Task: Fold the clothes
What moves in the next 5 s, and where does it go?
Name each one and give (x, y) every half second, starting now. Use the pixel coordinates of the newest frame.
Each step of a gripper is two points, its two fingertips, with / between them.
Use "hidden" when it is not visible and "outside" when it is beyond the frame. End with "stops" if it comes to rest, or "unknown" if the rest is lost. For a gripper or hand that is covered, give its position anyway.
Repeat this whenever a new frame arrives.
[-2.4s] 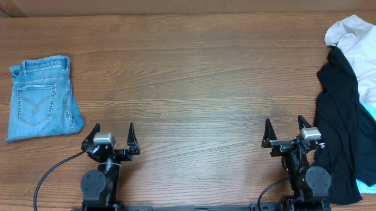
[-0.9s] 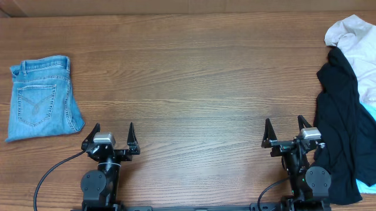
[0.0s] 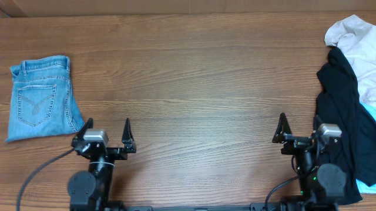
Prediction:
black t-shirt: (344, 126) (344, 126) (344, 126) (344, 126) (344, 126) (344, 126) (326, 117) (307, 108) (283, 95) (279, 93) (275, 91)
white garment: (360, 56) (360, 56) (360, 56) (360, 56) (360, 56) (360, 56) (360, 56) (360, 56) (350, 59) (347, 59) (344, 60)
black shorts with white logo: (352, 132) (352, 132) (352, 132) (352, 132) (352, 132) (352, 132) (352, 132) (352, 132) (345, 132) (343, 133) (341, 134)
robot's left gripper: (93, 118)/(127, 118) (99, 112)/(132, 111) (100, 109)/(133, 109) (101, 109)/(133, 108) (100, 109)/(133, 108) (100, 109)/(133, 108) (100, 108)/(133, 108) (100, 107)/(133, 106) (100, 107)/(133, 106) (109, 93)/(140, 94) (177, 85)/(203, 94)
robot's right gripper: (283, 114)/(315, 116) (276, 93)/(308, 97) (345, 111)/(367, 137) (349, 142)/(365, 169) (355, 147)/(366, 165) (359, 146)/(367, 161) (357, 151)/(357, 151) (304, 82)/(304, 82) (223, 72)/(223, 72) (224, 66)/(247, 68) (304, 67)/(332, 83)

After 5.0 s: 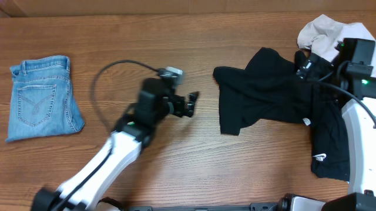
black t-shirt: (275, 91) (275, 91) (268, 90) (235, 81) (202, 73) (188, 69) (187, 69) (186, 69) (177, 72) (164, 76) (157, 77)
robot's left gripper: (177, 85)/(203, 94) (216, 95)/(240, 103) (226, 108)/(226, 108) (171, 65)/(171, 65) (109, 66)/(136, 57) (163, 82)/(180, 81) (159, 88)/(171, 84) (148, 96)/(158, 92) (119, 94)/(121, 93) (113, 76)/(128, 68) (185, 82)/(201, 88)
robot's right gripper: (304, 67)/(332, 83) (304, 71)/(331, 87) (304, 71)/(331, 87) (304, 73)/(331, 88) (304, 87)/(328, 102) stops

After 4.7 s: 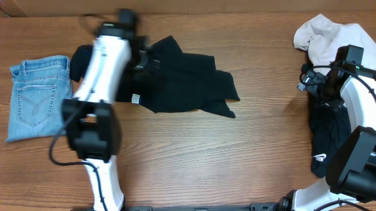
black t-shirt: (159, 78) (155, 76) (155, 76) (155, 76) (155, 76) (152, 75) (148, 74) (149, 75) (150, 76) (150, 77) (149, 73)
robot's left gripper: (144, 75)/(163, 73) (193, 89)/(208, 96) (189, 98)/(201, 105) (190, 102)/(201, 110) (196, 102)/(196, 102) (173, 78)/(173, 78) (129, 64)/(130, 64) (97, 56)/(97, 56) (91, 53)/(91, 53) stops
robot's right gripper: (302, 87)/(326, 102) (302, 87)/(326, 102) (301, 87)/(325, 102) (301, 86)/(325, 101) (301, 86)/(325, 101) (278, 82)/(301, 93) (226, 96)/(250, 96) (212, 105)/(235, 99) (209, 122)/(229, 111) (210, 134)/(225, 122) (224, 120)/(224, 120)

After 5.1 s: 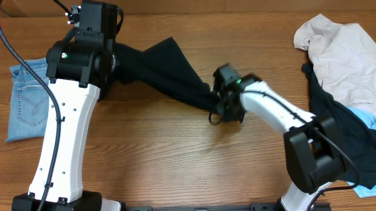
black t-shirt: (149, 73) (172, 59) (186, 63) (188, 80) (184, 47) (176, 8) (195, 52) (196, 62) (195, 64) (195, 66) (194, 68)
robot's left gripper: (90, 51)/(90, 51) (70, 27)/(70, 27) (36, 35)/(36, 35) (78, 16)/(78, 16) outside (92, 8)/(92, 8) (123, 70)/(123, 70) (133, 110)/(133, 110) (129, 126)/(129, 126) (117, 130)/(117, 130) (112, 100)/(112, 100)
robot's right gripper: (231, 113)/(231, 113) (302, 29)/(302, 29) (331, 30)/(331, 30) (297, 19)/(297, 19) outside (302, 11)/(304, 11) (287, 75)/(288, 75) (286, 104)/(287, 104) (286, 112)/(287, 112) (284, 130)/(284, 130) (298, 92)/(299, 93)

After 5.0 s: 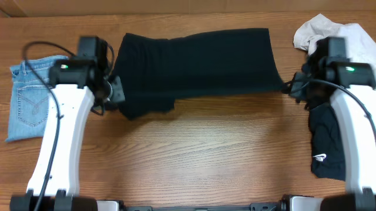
black t-shirt: (194, 68) (199, 74) (200, 85) (146, 30) (159, 30) (192, 57) (195, 73) (194, 83) (193, 78) (192, 75) (192, 72)
robot's left gripper: (112, 100)/(112, 100) (75, 82)/(75, 82) (93, 45)/(93, 45) outside (98, 42)/(98, 42) (127, 103)/(127, 103) (126, 127)/(126, 127) (120, 134)/(121, 134) (119, 106)/(119, 106) (117, 99)/(117, 99) (117, 101)/(117, 101)
robot's right gripper: (298, 92)/(299, 93) (346, 53)/(346, 53) (310, 32)/(310, 32) outside (302, 43)/(303, 43) (293, 92)/(294, 92) (294, 111)/(294, 111) (288, 132)/(288, 132) (284, 103)/(284, 103) (279, 89)/(280, 89) (281, 90)/(282, 90)

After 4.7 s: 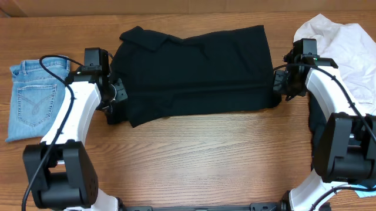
black t-shirt: (192, 75) (193, 69) (185, 62) (194, 98) (190, 49) (187, 38) (190, 49) (193, 68) (191, 79) (189, 77) (187, 74)
robot's left gripper: (117, 100)/(117, 99) (112, 85)/(112, 85) (83, 75)/(83, 75) (72, 63)/(72, 63) outside (71, 15)/(71, 15) (124, 92)/(124, 92) (126, 128)/(126, 128) (116, 135)/(116, 135) (110, 124)/(110, 124) (111, 107)/(111, 107)
robot's right gripper: (279, 89)/(280, 89) (289, 73)/(289, 73) (327, 57)/(327, 57) (322, 37)/(323, 37) outside (325, 9)/(325, 9) (287, 85)/(288, 85) (289, 106)/(290, 106) (286, 129)/(286, 129) (288, 105)/(288, 105) (283, 84)/(283, 84)

